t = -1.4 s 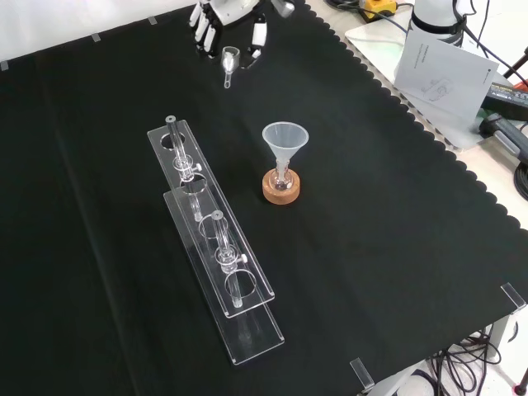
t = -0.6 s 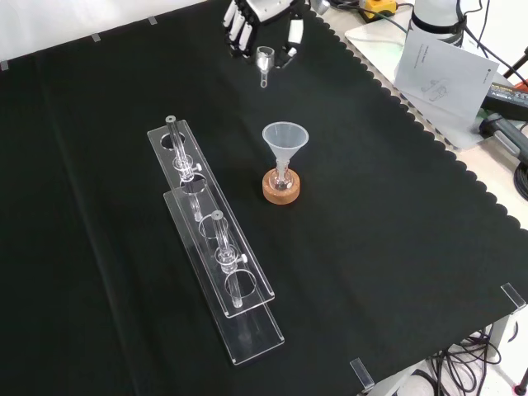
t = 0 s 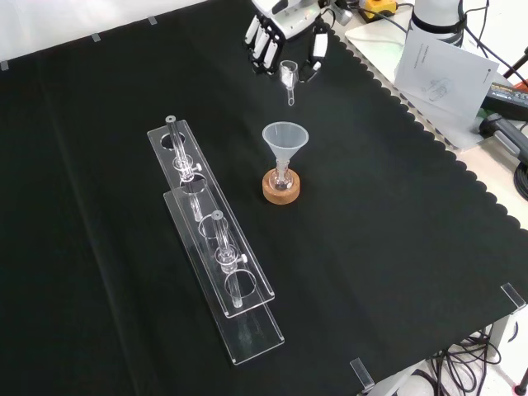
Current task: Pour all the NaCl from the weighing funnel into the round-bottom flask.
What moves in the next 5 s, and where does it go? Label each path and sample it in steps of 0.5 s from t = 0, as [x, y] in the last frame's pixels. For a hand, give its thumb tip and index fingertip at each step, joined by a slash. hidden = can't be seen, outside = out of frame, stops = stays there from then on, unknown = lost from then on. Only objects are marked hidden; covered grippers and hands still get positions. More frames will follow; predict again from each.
glass weighing funnel: [289, 78] [288, 85] [288, 91] [288, 95] [288, 97] [289, 98] stops
five-fingered robot hand: [303, 78]/[274, 73] [302, 84]/[274, 79] [302, 90]/[274, 85] [302, 95]/[274, 89] [303, 96]/[275, 90] [303, 97]/[276, 91] stops

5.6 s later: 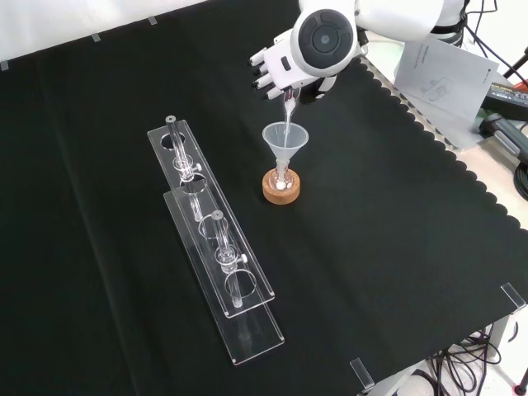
glass weighing funnel: [290, 102] [291, 102] [291, 102] [290, 103] [290, 103] [289, 103] [287, 100] [282, 95] [275, 88] [270, 83] [265, 81]
five-fingered robot hand: [304, 100]/[279, 94] [304, 99]/[279, 94] [304, 99]/[278, 94] [304, 99]/[278, 94] [304, 99]/[277, 95] [302, 99]/[276, 95] [300, 96]/[274, 92] [297, 92]/[270, 87] [290, 86]/[263, 80] [285, 84]/[257, 75] [280, 82]/[251, 71]

